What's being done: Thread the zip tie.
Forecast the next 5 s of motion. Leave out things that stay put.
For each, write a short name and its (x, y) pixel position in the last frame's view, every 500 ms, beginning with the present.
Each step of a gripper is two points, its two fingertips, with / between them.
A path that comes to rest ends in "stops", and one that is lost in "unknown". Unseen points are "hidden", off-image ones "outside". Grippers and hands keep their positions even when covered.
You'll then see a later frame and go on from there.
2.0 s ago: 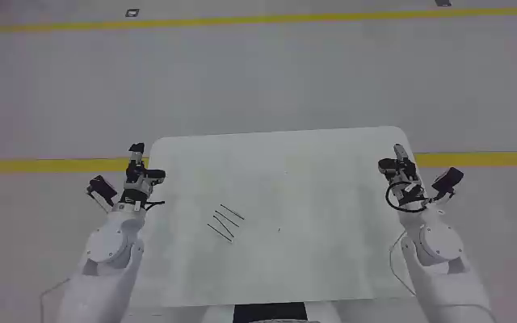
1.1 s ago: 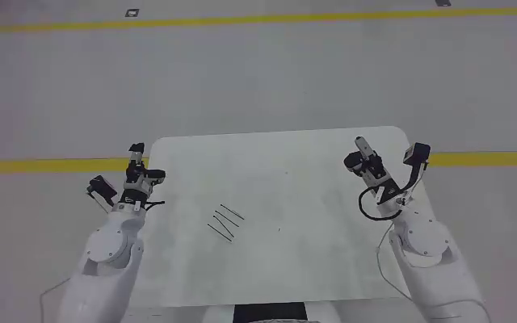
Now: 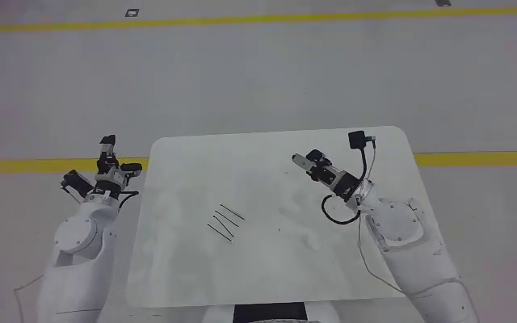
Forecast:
robot's right gripper: (294, 158)/(308, 157) (273, 172)/(292, 168) (235, 178)/(262, 165) (225, 190)/(253, 168) (215, 206)/(242, 177) (209, 227)/(233, 196) (216, 237)/(235, 200) (216, 241)/(232, 202) (211, 254)/(226, 214) stops

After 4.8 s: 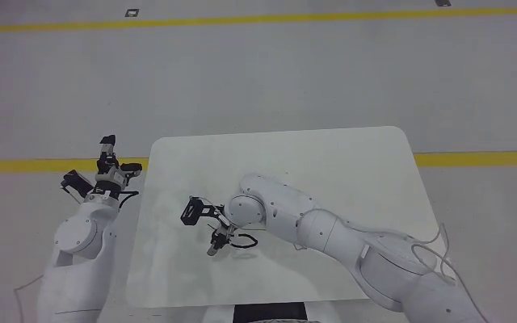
robot's right gripper: (210, 259)/(226, 218) (212, 249)/(225, 221) (215, 238)/(223, 221) (218, 231)/(222, 223) (219, 231)/(223, 224) (219, 230)/(223, 223) (218, 231)/(223, 223) (219, 228)/(220, 227) (216, 224)/(216, 223) (210, 217)/(210, 217) (203, 216)/(203, 216)

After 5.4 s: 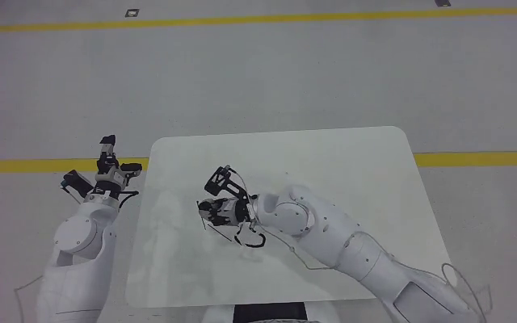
black zip tie: (201, 216) (201, 213) (204, 201) (208, 188) (211, 177) (211, 171) stops
robot's left gripper: (136, 165)/(109, 137) (136, 165)/(109, 137) (136, 165)/(109, 137) (136, 165)/(109, 137) (136, 165)/(109, 137) (136, 165)/(109, 137) (136, 165)/(109, 137) (129, 157)/(126, 138) (125, 150)/(138, 140) (126, 147)/(158, 147) (126, 139)/(175, 155)
robot's right gripper: (199, 215)/(199, 214) (200, 211)/(200, 211) (202, 203)/(202, 203) (209, 179)/(209, 179) (210, 176)/(210, 176) (210, 165)/(210, 165) stops

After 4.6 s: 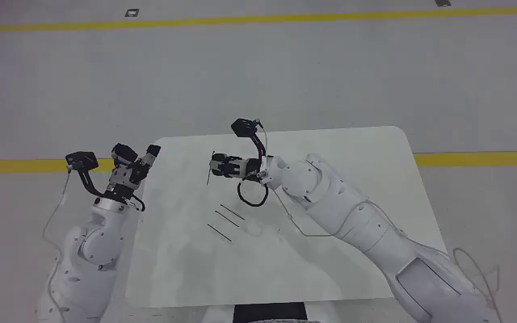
black zip tie: (210, 168) (210, 168) (210, 168) (210, 168) (210, 168) (211, 160) (211, 152) (206, 150) (201, 149) (197, 149) (194, 151)
robot's left gripper: (126, 147)/(158, 147) (129, 138)/(180, 160) (137, 134)/(188, 164) (143, 134)/(189, 171) (147, 132)/(190, 171) (151, 136)/(190, 176) (157, 138)/(191, 179) (161, 139)/(194, 181) (162, 139)/(193, 180) stops
robot's right gripper: (210, 165)/(210, 165) (210, 165)/(210, 165) (210, 165)/(210, 165) (210, 165)/(210, 165) (210, 165)/(210, 165) (210, 165)/(210, 165) (210, 146)/(211, 146) (207, 144)/(207, 144) (201, 144)/(201, 144) (197, 146)/(198, 146) (193, 149)/(193, 149)

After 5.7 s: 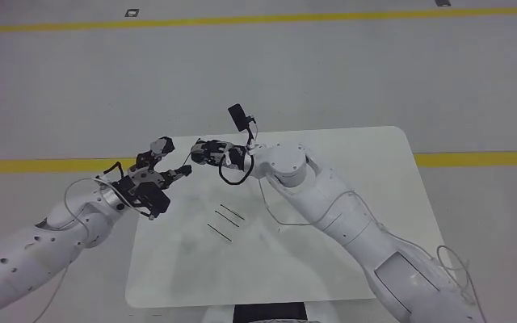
black zip tie: (190, 153) (188, 154) (187, 154) (186, 154) (186, 157) (185, 156) (183, 154) (176, 150) (179, 151) (185, 154) (187, 152)
robot's left gripper: (169, 138)/(192, 169) (179, 144)/(193, 164) (185, 150)/(191, 160) (188, 154)/(188, 155) (188, 157)/(188, 157) (187, 157)/(187, 157) (182, 156)/(182, 156) (174, 151)/(175, 151) (177, 152)/(177, 152) (182, 155)/(182, 155) (187, 155)/(188, 155)
robot's right gripper: (191, 150)/(191, 150) (190, 150)/(190, 150) (189, 149)/(190, 150) (189, 149)/(189, 150) (191, 148)/(192, 149) (201, 136)/(223, 156) (206, 140)/(234, 151) (207, 144)/(237, 150) (199, 150)/(230, 149) (204, 151)/(233, 151) (205, 154)/(232, 155)

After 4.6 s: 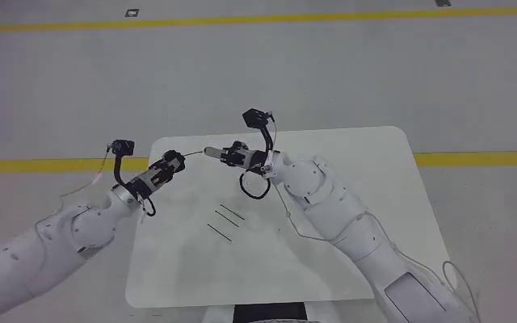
black zip tie: (187, 155) (187, 152) (188, 148) (189, 145) (191, 145) (191, 148) (190, 150) (189, 151) (189, 151) (194, 154) (200, 158)
robot's left gripper: (185, 156)/(185, 156) (187, 155)/(188, 155) (187, 156)/(187, 156) (186, 146)/(186, 146) (191, 147)/(191, 147) (188, 148)/(189, 149) (189, 148)/(189, 148) (185, 151)/(185, 151) (186, 151)/(186, 152) (190, 157)/(191, 157) (195, 160)/(195, 160)
robot's right gripper: (205, 152)/(233, 151) (205, 154)/(232, 155) (205, 154)/(232, 155) (205, 154)/(232, 155) (205, 154)/(232, 155) (219, 141)/(228, 165) (222, 141)/(226, 172) (226, 141)/(227, 192) (227, 145)/(226, 197) (224, 140)/(221, 196) (223, 140)/(218, 196)

